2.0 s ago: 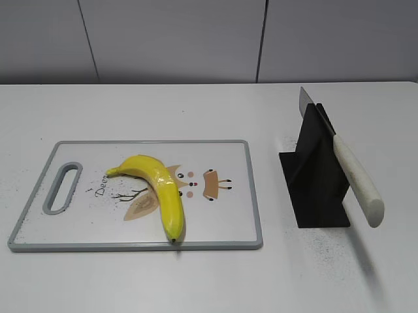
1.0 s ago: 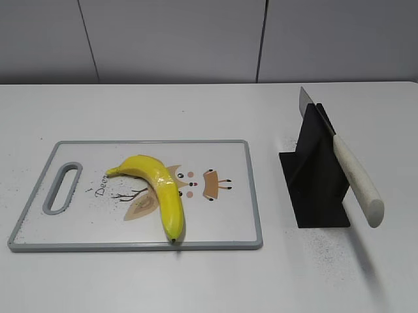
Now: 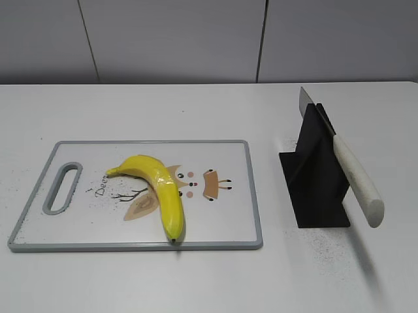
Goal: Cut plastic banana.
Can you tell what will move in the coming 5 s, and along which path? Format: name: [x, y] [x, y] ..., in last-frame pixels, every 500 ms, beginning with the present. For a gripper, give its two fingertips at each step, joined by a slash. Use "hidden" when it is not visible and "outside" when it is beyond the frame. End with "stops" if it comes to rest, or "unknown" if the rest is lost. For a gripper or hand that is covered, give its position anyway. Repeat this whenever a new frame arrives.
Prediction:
knife with white handle: [339, 150] [339, 150] [339, 150] [339, 150] [340, 150] [345, 145] [360, 111] [375, 45] [366, 18] [322, 39] [264, 59]
robot's right gripper: outside outside [400, 165]/outside [345, 188]/[392, 187] [348, 213]/[371, 213] [354, 211]/[368, 212] [379, 157]/[394, 157] [396, 63]/[412, 64] [403, 45]/outside [373, 63]/[384, 58] [322, 79]/[325, 70]

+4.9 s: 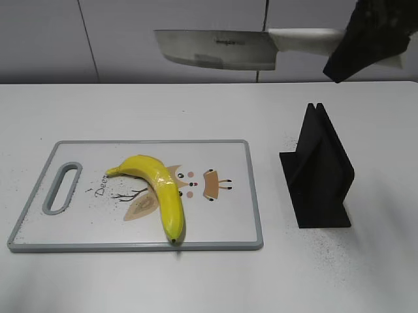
knife with white handle: [274, 49] [232, 91] [188, 111] [177, 103] [175, 99] [173, 118] [168, 155] [168, 167] [167, 153] [169, 107] [175, 102]
robot's left gripper: outside [19, 53]/[20, 86] [90, 82]/[81, 115] [93, 98]/[89, 117] [89, 113]/[88, 116] [95, 128]/[95, 129] [98, 189]/[98, 190] [106, 198]/[106, 199] [99, 176]/[99, 176] [93, 129]/[93, 129] [95, 111]/[99, 146]
robot's right gripper: [333, 75]/[338, 68] [296, 105]/[295, 96] [256, 116]/[254, 109] [249, 109]/[247, 101] [245, 107]/[244, 99] [242, 114]/[241, 107] [230, 179]/[229, 172] [229, 181]/[228, 174] [230, 164]/[229, 156] [237, 116]/[236, 107] [237, 113]/[237, 104]

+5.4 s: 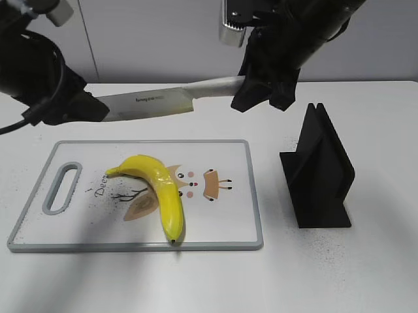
knife with white handle: [180, 98] [213, 49] [268, 40] [320, 37] [349, 72] [359, 100] [358, 116] [351, 135] [343, 149] [340, 152] [339, 152]
robot's left gripper: [84, 81]/[105, 116] [3, 55]/[38, 77] outside outside outside outside outside outside outside stops
robot's right gripper: [240, 107]/[240, 98] [260, 73]/[266, 66] [294, 65]/[305, 62] [339, 55]/[353, 54] [356, 98]/[370, 98] [372, 123]/[387, 123] [365, 139]/[380, 139] [361, 169]/[375, 169] [349, 187]/[365, 188] [354, 179]/[413, 180] outside

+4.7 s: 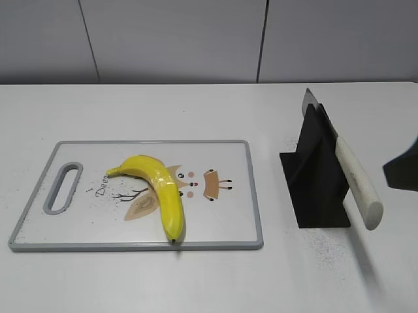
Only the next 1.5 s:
robot's right gripper: [394, 175]/outside outside outside outside

